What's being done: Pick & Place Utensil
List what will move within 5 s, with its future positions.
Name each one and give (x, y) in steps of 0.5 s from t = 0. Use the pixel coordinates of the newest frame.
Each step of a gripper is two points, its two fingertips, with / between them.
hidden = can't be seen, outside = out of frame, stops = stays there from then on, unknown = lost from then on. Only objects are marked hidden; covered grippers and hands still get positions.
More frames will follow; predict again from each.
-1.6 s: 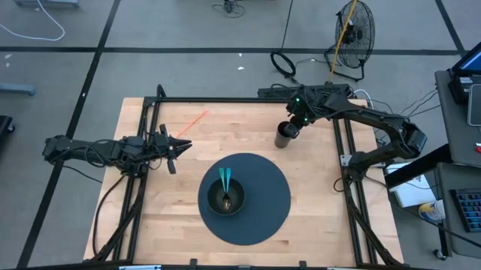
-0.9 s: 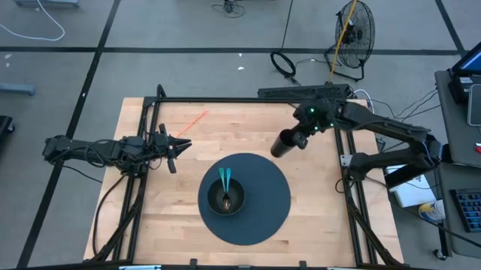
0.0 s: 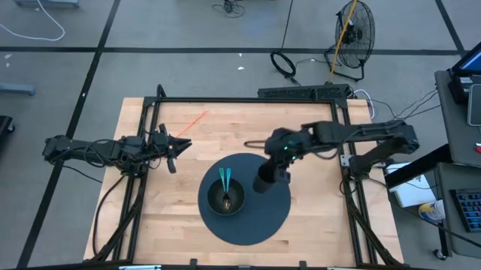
robot's left gripper: (192, 141)/(193, 144) (192, 141)/(193, 144) (192, 142)/(193, 145) (192, 142)/(193, 145) (192, 142)/(193, 145) (192, 142)/(193, 145) (192, 142)/(193, 145) (191, 136)/(193, 138) (196, 130)/(198, 132) (196, 122)/(198, 123) (187, 125)/(190, 128)
robot's right gripper: (268, 163)/(268, 163) (263, 173)/(263, 173) (260, 175)/(260, 175) (261, 176)/(261, 176) (261, 177)/(261, 175) (262, 179)/(262, 174) (262, 178)/(263, 171) (264, 160)/(265, 151) (270, 158)/(270, 150) stops

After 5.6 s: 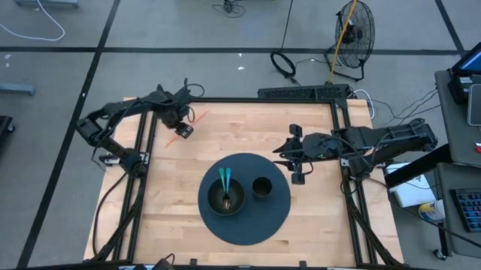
orange straw: (186, 128) (186, 128) (186, 128) (186, 129) (189, 128) (198, 125) (218, 121) (238, 127) (244, 137) stops
robot's left gripper: (175, 128)/(181, 133) (171, 136)/(176, 140) (173, 137)/(176, 140) (176, 139)/(177, 140) (177, 140)/(177, 140) (195, 139)/(195, 139) (212, 126)/(212, 126) (223, 128)/(223, 128) (227, 137)/(227, 137) (229, 132)/(229, 138) (227, 140)/(226, 146)
robot's right gripper: (273, 160)/(273, 152) (272, 165)/(272, 157) (271, 167)/(270, 158) (270, 168)/(270, 159) (270, 168)/(270, 159) (270, 166)/(270, 157) (284, 145)/(285, 138) (294, 139)/(297, 132) (292, 142)/(294, 135) (290, 142)/(292, 136) (278, 137)/(279, 130)

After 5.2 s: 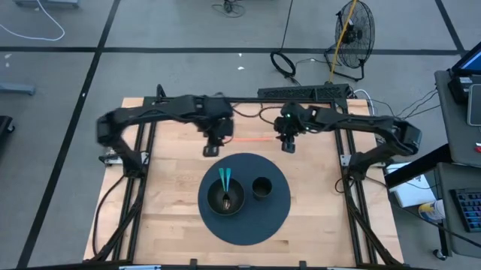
orange straw: (245, 140) (244, 140) (243, 140) (247, 139) (261, 136) (282, 148) (297, 158) (296, 161) stops
robot's left gripper: (224, 139)/(224, 146) (196, 136)/(196, 144) (186, 138)/(186, 145) (188, 139)/(188, 146) (189, 138)/(189, 146) (190, 138)/(190, 145) (196, 138)/(196, 146) (199, 143)/(199, 150) stops
robot's right gripper: (276, 136)/(277, 130) (269, 137)/(270, 131) (266, 137)/(267, 131) (274, 137)/(275, 134) (288, 141)/(288, 141) (310, 157)/(310, 157) (320, 180)/(320, 180) (316, 184)/(320, 179) (305, 172)/(311, 166) (290, 156)/(294, 152) (282, 151)/(285, 146)

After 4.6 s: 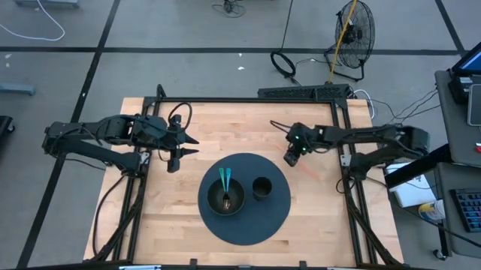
orange straw: (297, 162) (297, 162) (298, 161) (301, 157) (302, 152) (288, 141) (278, 146) (272, 159) (267, 170) (264, 177) (264, 180)
robot's right gripper: (286, 153)/(290, 148) (282, 152)/(286, 147) (289, 150)/(292, 147) (296, 151)/(296, 151) (291, 142)/(291, 142) (282, 133)/(282, 133) (274, 139)/(274, 139) (270, 154)/(270, 154) (267, 162)/(267, 162) (261, 174)/(261, 174) (260, 176)/(260, 176)

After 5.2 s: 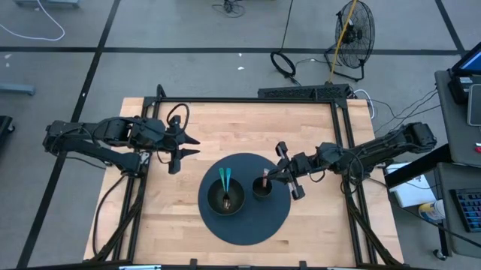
robot's left gripper: (200, 143)/(200, 150) (200, 143)/(200, 150) (200, 143)/(200, 150) (200, 143)/(200, 150) (203, 145)/(203, 154) (196, 121)/(200, 129) (200, 123)/(202, 131) (193, 125)/(194, 133) (188, 132)/(189, 140) (190, 141)/(191, 148) (192, 145)/(192, 152)
robot's right gripper: (263, 176)/(263, 176) (264, 177)/(263, 174) (263, 176)/(261, 169) (261, 176)/(259, 170) (269, 171)/(267, 164) (292, 146)/(292, 139) (299, 147)/(299, 141) (301, 146)/(302, 140) (298, 150)/(298, 144) (297, 154)/(297, 149) (302, 152)/(302, 148)

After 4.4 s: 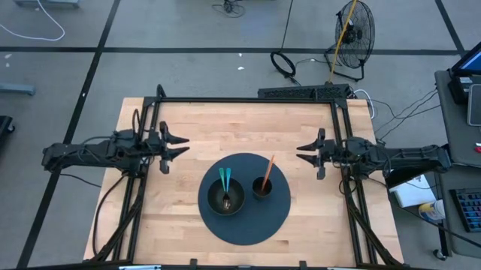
robot's left gripper: (189, 140)/(190, 148) (192, 144)/(192, 151) (192, 146)/(192, 153) (194, 150)/(194, 157) (188, 148)/(188, 155) (188, 150)/(188, 157) (189, 161)/(188, 168) (190, 156)/(189, 163) stops
robot's right gripper: (297, 153)/(298, 148) (302, 149)/(302, 145) (301, 154)/(301, 151) (299, 157)/(299, 153) (299, 157)/(299, 154) (299, 157)/(299, 154) (299, 162)/(299, 159) stops

